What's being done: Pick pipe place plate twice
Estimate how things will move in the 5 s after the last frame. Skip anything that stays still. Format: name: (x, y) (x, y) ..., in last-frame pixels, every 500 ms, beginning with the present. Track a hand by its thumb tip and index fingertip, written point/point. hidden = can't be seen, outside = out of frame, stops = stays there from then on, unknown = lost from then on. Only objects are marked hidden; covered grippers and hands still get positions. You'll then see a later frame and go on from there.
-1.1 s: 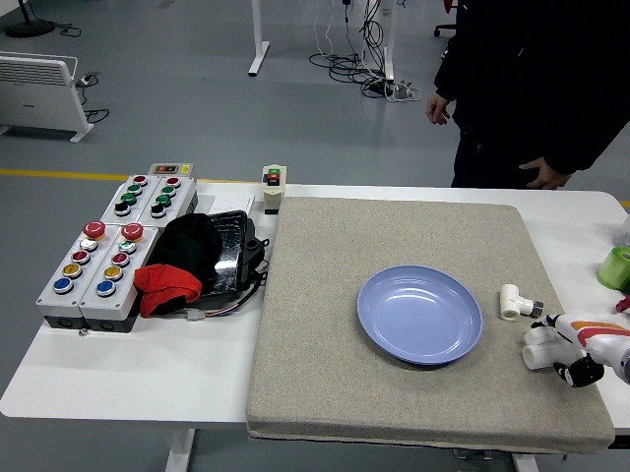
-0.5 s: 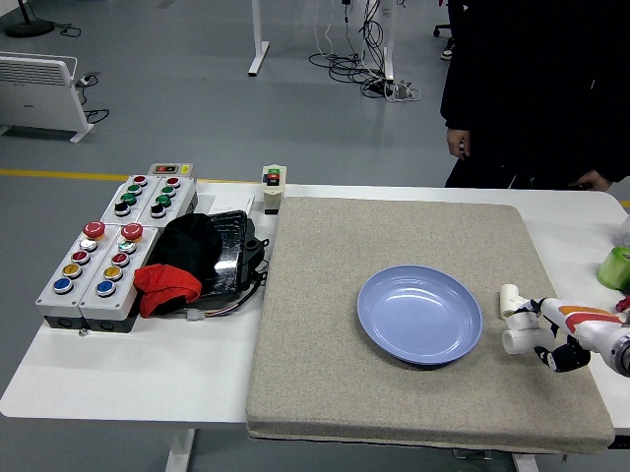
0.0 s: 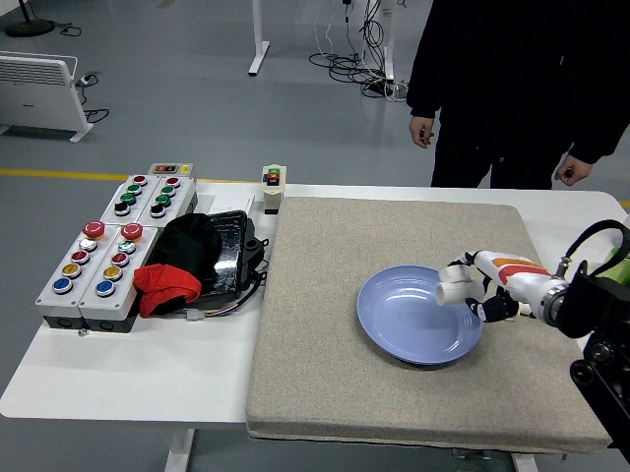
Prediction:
white plastic pipe tee: (459, 287) (420, 285) stops
white pipe tee with metal valve: (518, 304) (518, 304) (518, 304) (518, 304) (518, 304) (518, 302) (506, 289) (454, 286) (438, 317) (434, 323) (434, 323)
five-fingered robot hand: (468, 301)/(448, 265) (430, 297)/(412, 258) (441, 297)/(428, 235) (502, 296)/(500, 234) (501, 315)/(500, 260) (502, 322)/(496, 280) (495, 306)/(484, 279) (448, 303)/(431, 278) (440, 332)/(418, 282) (465, 281)/(461, 219) (508, 195)/(537, 143)
human hand on the left: (431, 137)/(427, 147) (403, 129)/(398, 136) (421, 148)/(417, 153) (486, 161)/(478, 163) (552, 169)/(542, 170) (543, 163)/(534, 164) (497, 146)/(488, 147) (422, 136)/(416, 137) (420, 137)/(415, 135) (442, 145)/(436, 142) (467, 158)/(460, 157)
human hand on the right: (557, 177)/(566, 183) (527, 150)/(533, 154) (552, 146)/(556, 149) (597, 143)/(594, 146) outside outside outside (563, 156)/(570, 156) (560, 167)/(568, 167) (582, 181)/(590, 182) (613, 194)/(620, 197)

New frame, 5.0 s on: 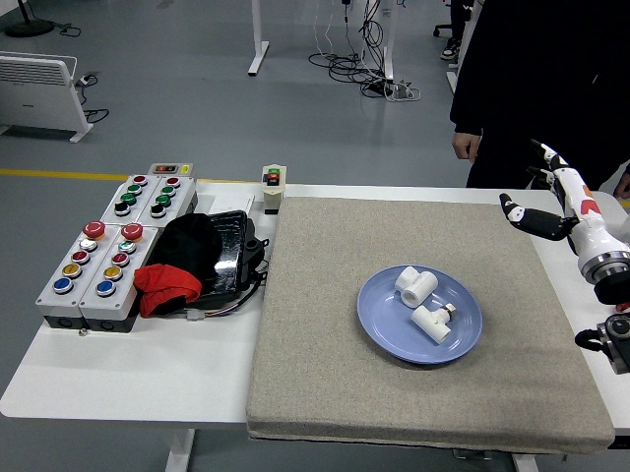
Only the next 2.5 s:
white plastic pipe tee: (416, 287) (416, 287) (417, 287) (443, 298) (517, 329) (519, 300)
white pipe tee with metal valve: (434, 323) (434, 323) (435, 323) (463, 330) (542, 353) (547, 355)
five-fingered robot hand: (503, 196)/(533, 141) (571, 209)/(587, 178) (609, 251)/(608, 214) (622, 274)/(609, 238) (627, 272)/(618, 236) outside
human hand on the left: (472, 160)/(466, 158) (428, 169)/(420, 172) (453, 258)/(435, 265) (481, 329)/(454, 339) (550, 362)/(518, 366) (574, 303)/(535, 320)
human hand on the right: (614, 195)/(621, 198) (592, 185)/(596, 188) (563, 175)/(565, 178) outside outside (577, 169)/(577, 173)

